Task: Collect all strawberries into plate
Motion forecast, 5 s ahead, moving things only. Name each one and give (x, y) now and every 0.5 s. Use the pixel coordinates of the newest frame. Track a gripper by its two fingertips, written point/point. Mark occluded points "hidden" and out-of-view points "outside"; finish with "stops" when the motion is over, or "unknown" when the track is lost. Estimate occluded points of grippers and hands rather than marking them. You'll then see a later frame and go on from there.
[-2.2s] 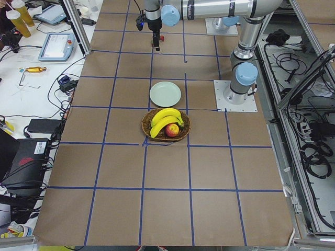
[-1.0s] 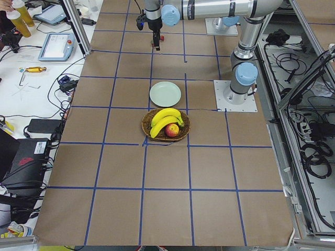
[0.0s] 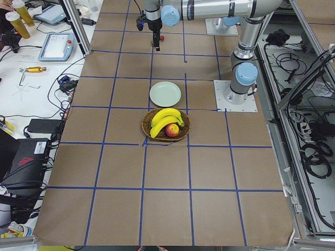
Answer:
red strawberry: (162, 38) (162, 38) (162, 38) (162, 38) (162, 38) (162, 38) (162, 38) hidden hidden hidden (163, 55)
robot's left gripper: (158, 51)/(159, 41) (159, 51)/(159, 42) (160, 52)/(160, 43) (160, 53)/(161, 43) (160, 53)/(161, 43) (160, 53)/(161, 43) (160, 53)/(160, 43) (160, 53)/(160, 43) (156, 55)/(156, 45) (151, 60)/(151, 50) (151, 61)/(150, 51)
robot's right gripper: (162, 3)/outside (162, 15)/(161, 9) (162, 30)/(160, 23) (164, 37)/(162, 30) (164, 40)/(163, 34) (165, 41)/(163, 36) (164, 40)/(163, 37) (158, 35)/(157, 32) (158, 39)/(157, 36) (162, 51)/(161, 48) (165, 58)/(164, 55)

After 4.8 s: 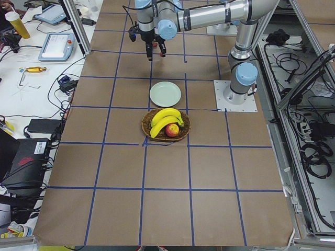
robot's right gripper: (164, 57)/(163, 54) (166, 59)/(164, 55) (164, 52)/(161, 45) (155, 38)/(154, 30) (151, 36)/(154, 29) (150, 38)/(156, 31) (150, 40)/(157, 34) (149, 42)/(156, 36) (150, 44)/(156, 38) (150, 42)/(153, 40) (145, 37)/(148, 35)

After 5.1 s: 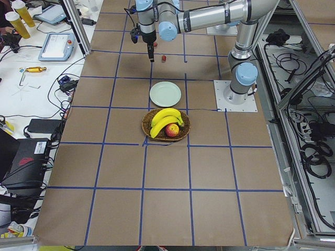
robot's right gripper: (145, 36)/(147, 34) (149, 44)/(151, 42) (153, 56)/(155, 54) (158, 63)/(159, 61) (159, 65)/(161, 62) (158, 61)/(162, 54) (155, 46)/(157, 39) (155, 36)/(153, 28) (153, 42)/(151, 35) (157, 46)/(154, 39) (158, 46)/(157, 42)

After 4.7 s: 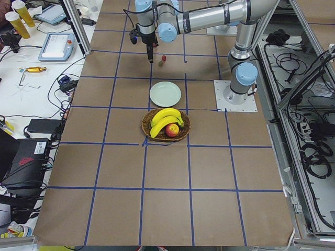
red strawberry: (154, 44) hidden hidden hidden (157, 48) (159, 53) (163, 61) (163, 64) (162, 66) (161, 67) (161, 68)
robot's left gripper: (152, 63)/(151, 53) (152, 63)/(151, 53) (152, 63)/(151, 53) (151, 63)/(150, 52) (148, 70)/(148, 59) (149, 73)/(148, 62) stops
robot's right gripper: (158, 46)/(155, 40) (158, 46)/(157, 43) (155, 44)/(154, 41) (151, 40)/(151, 37) (156, 47)/(156, 44) (163, 57)/(162, 55) (167, 63)/(166, 61) (167, 66)/(167, 64) (167, 68)/(166, 66) (167, 69)/(166, 64) (164, 60)/(163, 53)

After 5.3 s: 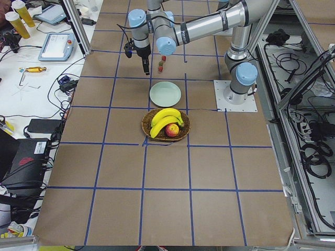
robot's left gripper: (148, 75)/(147, 64) (148, 74)/(147, 64) (149, 72)/(147, 62) (151, 65)/(149, 56) (153, 65)/(151, 56) (156, 68)/(153, 59) (160, 68)/(154, 61) (162, 69)/(155, 63) (166, 72)/(160, 66) (166, 73)/(160, 68) (165, 72)/(163, 69)
robot's right gripper: (161, 48)/(161, 41) (159, 40)/(158, 32) (155, 30)/(155, 23) (152, 12)/(153, 5) (152, 6)/outside (153, 5)/outside (154, 5)/outside (154, 5)/outside stops

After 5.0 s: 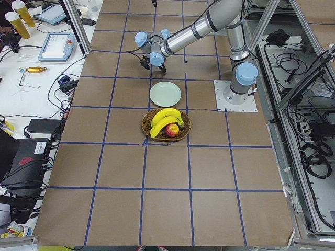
robot's left gripper: (165, 72)/(163, 69) (163, 72)/(162, 70) (160, 83)/(160, 80) (164, 95)/(165, 92) (165, 95)/(166, 86) (158, 80)/(158, 70) (159, 69)/(159, 60) (162, 67)/(164, 58) (162, 68)/(164, 60) (162, 66)/(162, 63) (159, 65)/(160, 62)

